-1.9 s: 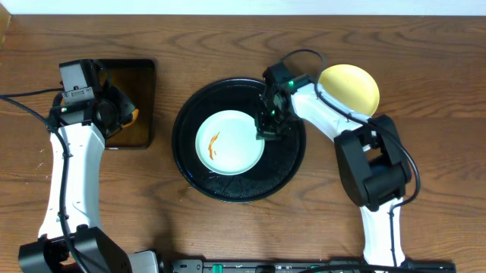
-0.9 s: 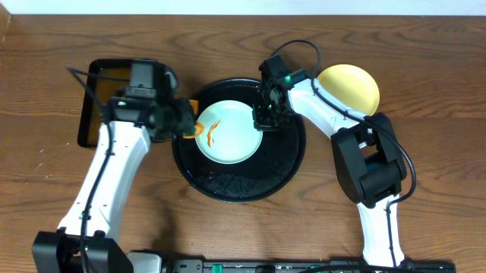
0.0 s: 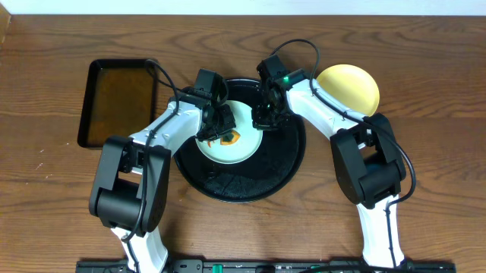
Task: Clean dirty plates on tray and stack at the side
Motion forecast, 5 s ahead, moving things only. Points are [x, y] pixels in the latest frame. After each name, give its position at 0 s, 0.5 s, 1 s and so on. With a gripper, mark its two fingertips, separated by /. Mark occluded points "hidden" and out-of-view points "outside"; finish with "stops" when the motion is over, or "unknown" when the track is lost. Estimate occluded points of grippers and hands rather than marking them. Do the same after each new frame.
orange and green sponge: [227, 130] [227, 130] [229, 130] [229, 130] [229, 130] [229, 130] [232, 130] [234, 128] [224, 127] [211, 126] [208, 129]
robot's left gripper: [224, 131]/[230, 129] [219, 128]/[232, 123] [221, 126]/[233, 123] [216, 126]/[227, 123] [218, 127]/[227, 124] [224, 126]/[225, 126] [236, 125]/[237, 125] [229, 124]/[230, 124] [209, 127]/[210, 127] [194, 121]/[195, 121] [228, 133]/[230, 133]

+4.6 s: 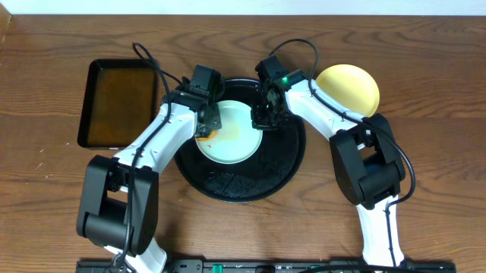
pale green plate: [229, 132] [228, 132] [227, 131] [227, 131] [226, 131] [226, 130] [226, 130] [226, 130] [234, 130] [238, 115] [241, 95]
orange and green sponge: [208, 126] [208, 129] [207, 133] [208, 136] [214, 135] [218, 137] [208, 139] [200, 121] [140, 106] [132, 108] [128, 109]
robot's left gripper: [202, 122]/[203, 122] [229, 136]/[230, 136] [208, 137]/[210, 137] [190, 131]/[191, 131] [202, 126]/[203, 126] [215, 137]/[217, 137] [194, 137]/[195, 137] [179, 113]/[180, 113] [131, 104]/[133, 103] [121, 106]/[123, 105] [120, 108]/[122, 107]
robot's right gripper: [260, 127]/[260, 127] [260, 127]/[260, 127] [260, 127]/[260, 127] [258, 128]/[258, 128] [257, 128]/[257, 128] [257, 128]/[257, 128] [257, 128]/[257, 128] [257, 128]/[257, 128] [266, 125]/[266, 125] [274, 99]/[274, 99] [267, 77]/[267, 77]

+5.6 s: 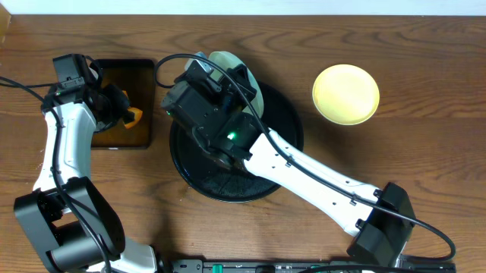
pale green plate: [235, 86] [240, 75] [243, 108] [254, 115] [254, 116] [254, 116] [253, 115] [248, 110] [268, 77] [303, 62] [336, 72]
robot's right gripper: [244, 67]/[244, 67] [244, 54]/[244, 54] [260, 81]/[260, 81] [350, 65]/[350, 65] [295, 93]/[313, 95] [273, 111]/[291, 112] [277, 121]/[281, 122] [278, 109]/[278, 109] [297, 82]/[297, 82] [332, 72]/[332, 72] [373, 88]/[373, 88]

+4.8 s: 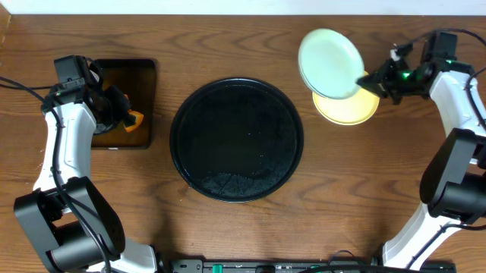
pale green plate: [331, 64] [346, 87] [346, 95] stops
robot's left gripper: [121, 113]/[123, 111] [121, 113]/[123, 111] [121, 112]/[123, 110] [117, 108]/[130, 98] [106, 99]/[126, 83] [115, 122]/[139, 102] stops
robot's right gripper: [360, 82]/[360, 82] [368, 82]/[384, 95] [317, 90]/[342, 102] [265, 107]/[296, 109] [260, 108]/[292, 108] [295, 137]/[333, 126] [313, 151]/[354, 139] [314, 152]/[355, 140] [309, 136]/[349, 121] [319, 154]/[354, 143] [334, 155]/[371, 145]

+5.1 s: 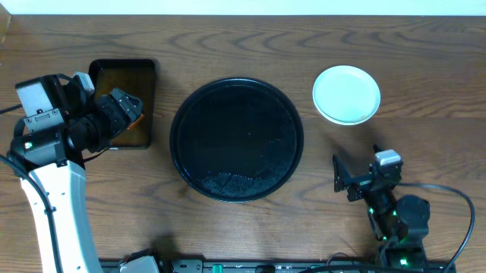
robot's left gripper: [115, 123]/[139, 102] [115, 123]/[139, 102] [115, 123]/[139, 102] [115, 123]/[139, 102] [115, 123]/[139, 102] [115, 123]/[139, 102] [114, 131]/[139, 110] [143, 155]/[174, 148] [153, 164]/[183, 163] [159, 163]/[189, 165] [157, 159]/[189, 163]
robot's right gripper: [334, 156]/[372, 146] [337, 158]/[377, 147] [351, 158]/[393, 153] [355, 157]/[399, 153] stops

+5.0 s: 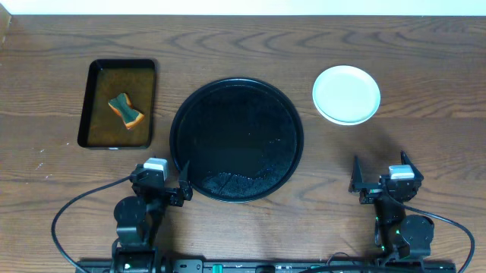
robot's left gripper: [157, 159]/[189, 163] [146, 155]/[180, 157] [137, 156]/[171, 154] stops

